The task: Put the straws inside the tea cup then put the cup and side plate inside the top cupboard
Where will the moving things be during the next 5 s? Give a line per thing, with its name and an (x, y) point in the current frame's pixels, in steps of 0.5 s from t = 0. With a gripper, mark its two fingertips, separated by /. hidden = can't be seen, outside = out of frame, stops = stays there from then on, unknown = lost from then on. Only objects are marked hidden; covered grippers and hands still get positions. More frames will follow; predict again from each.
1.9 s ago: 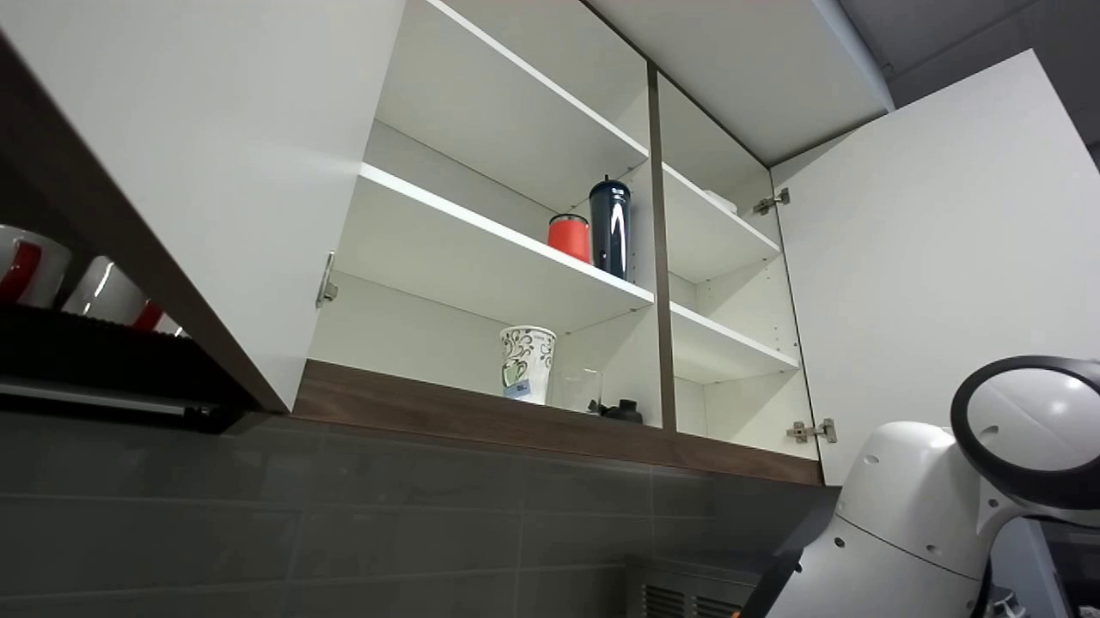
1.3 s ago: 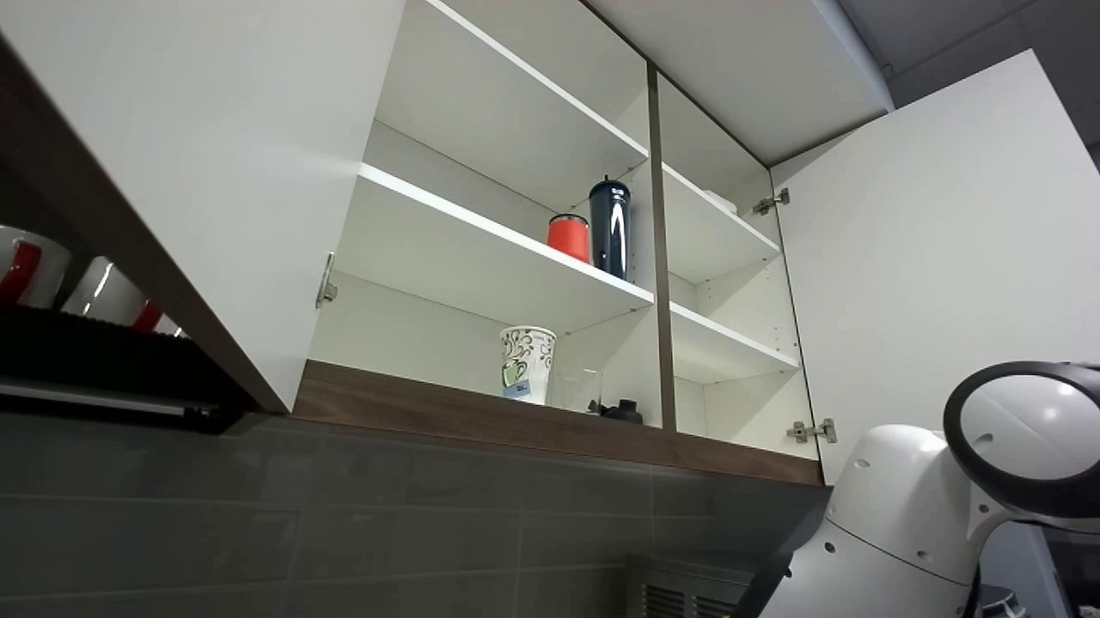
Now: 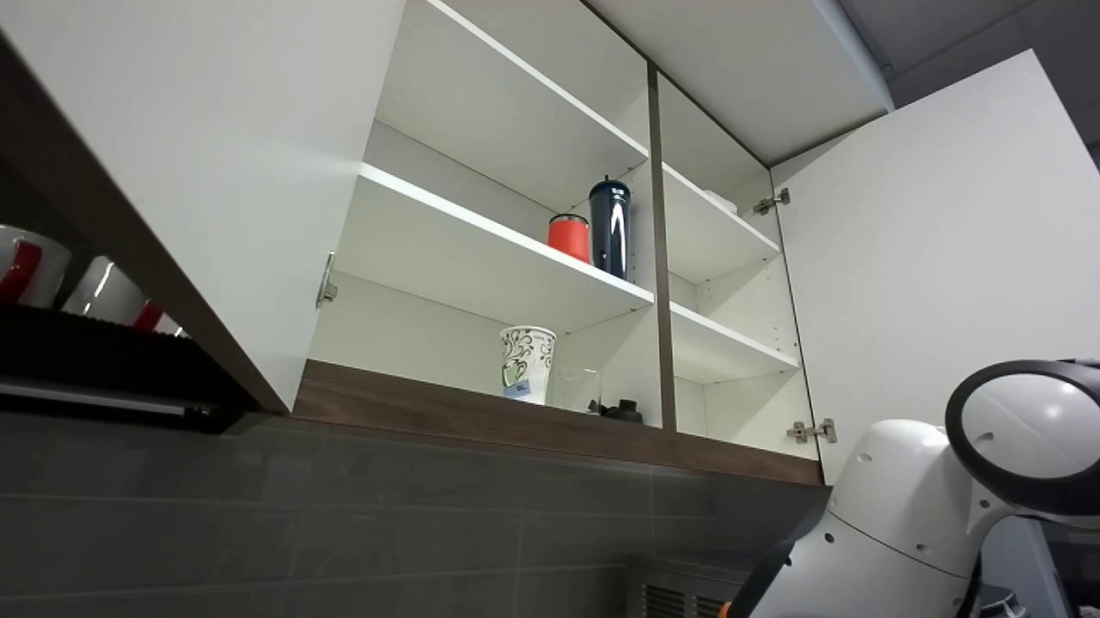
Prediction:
patterned paper cup: hidden hidden hidden hidden hidden hidden hidden hidden (650, 609) (608, 572) (560, 530)
wooden stirrer straws: hidden hidden hidden hidden hidden hidden hidden (670, 609) (663, 579) (628, 528) (590, 474)
gripper: outside outside outside outside outside outside outside outside outside outside (603, 612)/(601, 610)

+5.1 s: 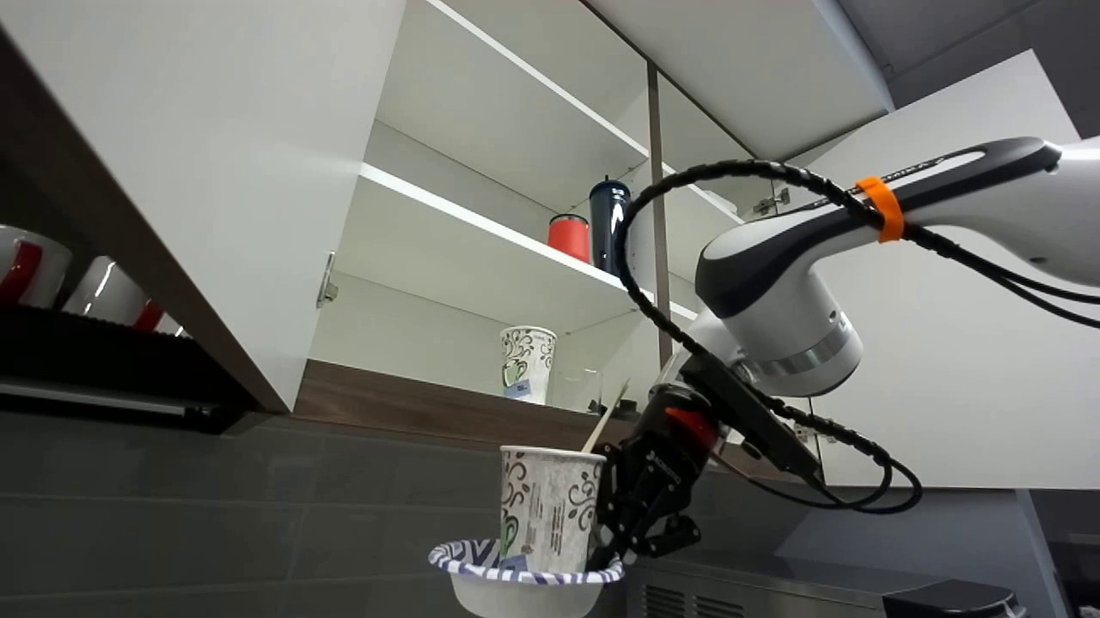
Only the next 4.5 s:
patterned paper cup: (547, 518) (544, 484) (540, 402) (527, 318) (518, 312) (502, 306) (483, 301) (470, 303) (453, 315) (434, 329)
paper bowl with blue rim: (526, 582) (522, 546) (519, 456) (505, 366) (495, 357) (480, 349) (462, 341) (449, 340) (435, 352) (419, 364)
wooden stirrer straws: (579, 460) (578, 432) (575, 363) (560, 296) (553, 291) (538, 287) (519, 286) (505, 288) (487, 294) (466, 301)
gripper: (596, 587)/(594, 585) (593, 568)/(591, 566) (582, 468)/(581, 467) (557, 390)/(556, 389) (557, 391)/(555, 389) (518, 369)/(517, 367) (500, 365)/(499, 364) (499, 365)/(498, 364) (485, 370)/(484, 369) (465, 372)/(464, 371)

